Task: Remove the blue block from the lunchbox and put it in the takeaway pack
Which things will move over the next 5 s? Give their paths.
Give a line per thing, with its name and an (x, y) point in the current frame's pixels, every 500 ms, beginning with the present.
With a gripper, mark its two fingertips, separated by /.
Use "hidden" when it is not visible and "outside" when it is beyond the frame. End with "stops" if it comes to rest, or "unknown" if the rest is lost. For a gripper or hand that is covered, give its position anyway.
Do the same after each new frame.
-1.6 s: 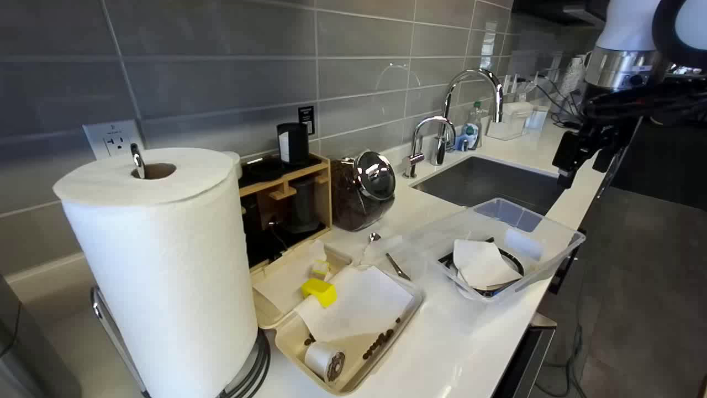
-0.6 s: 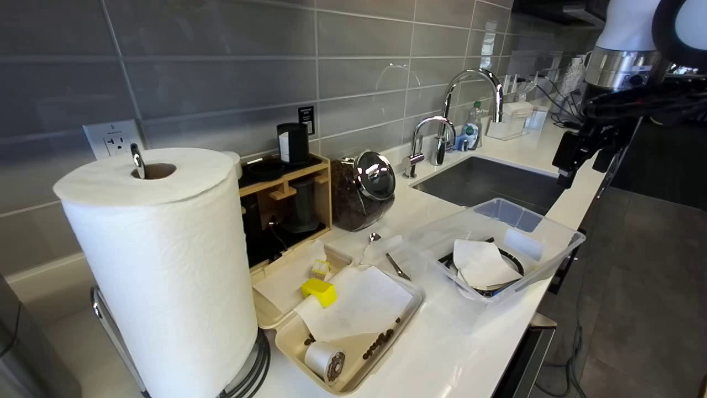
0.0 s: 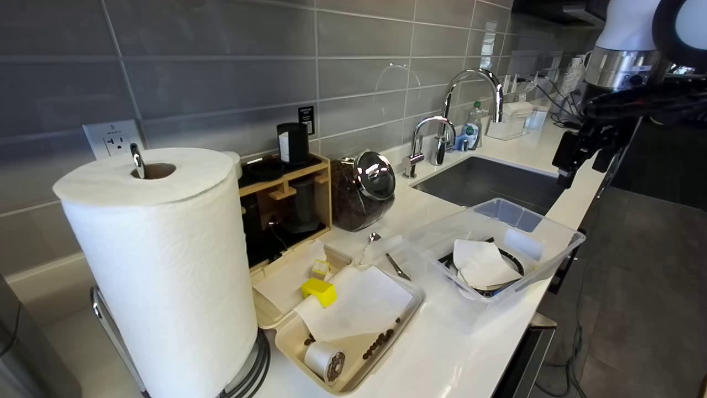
gripper: (597, 171)/(565, 186) (558, 185)/(527, 201) (525, 211)/(494, 223) (517, 241)/(487, 254) (514, 261)/(486, 274) (513, 270)/(487, 283) (521, 277)/(494, 291) (522, 281)/(496, 295) (520, 285)/(502, 295) (523, 283)/(504, 293) (516, 236)/(496, 246)

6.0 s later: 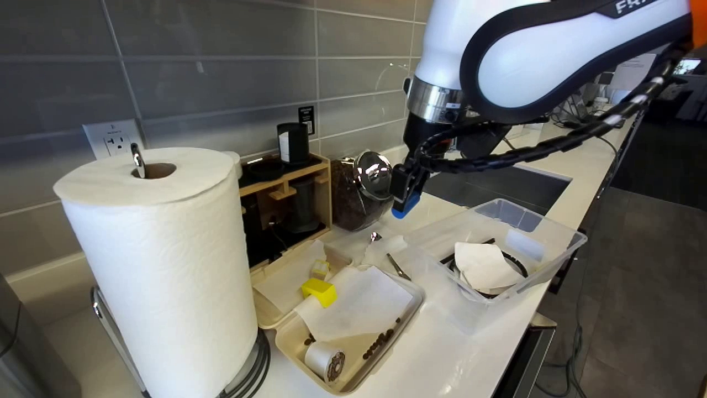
blue cylindrical block: (405, 205) (378, 210) (350, 216) (322, 226) (292, 249) (282, 262) (286, 272) (289, 281) (289, 285) stops
gripper: (415, 194)/(400, 209) (383, 198)/(373, 215) (371, 192)/(361, 209) (331, 214)/(322, 232) (295, 237)/(293, 259) (280, 248)/(285, 270) (286, 260)/(292, 281) (288, 265)/(295, 285) (282, 245)/(291, 274) (287, 239)/(285, 264) (323, 247)/(318, 271)

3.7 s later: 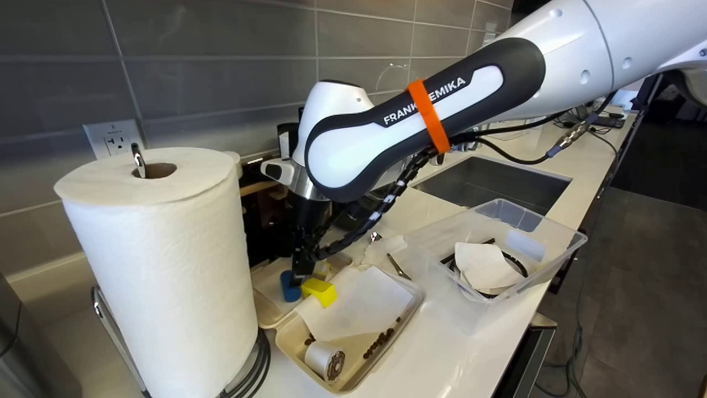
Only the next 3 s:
gripper: (286, 257)/(295, 283) (284, 240)/(288, 268) (299, 244)/(295, 268) (352, 238)/(345, 262) (429, 216)/(412, 236) (544, 194)/(516, 214) (585, 183)/(554, 204)

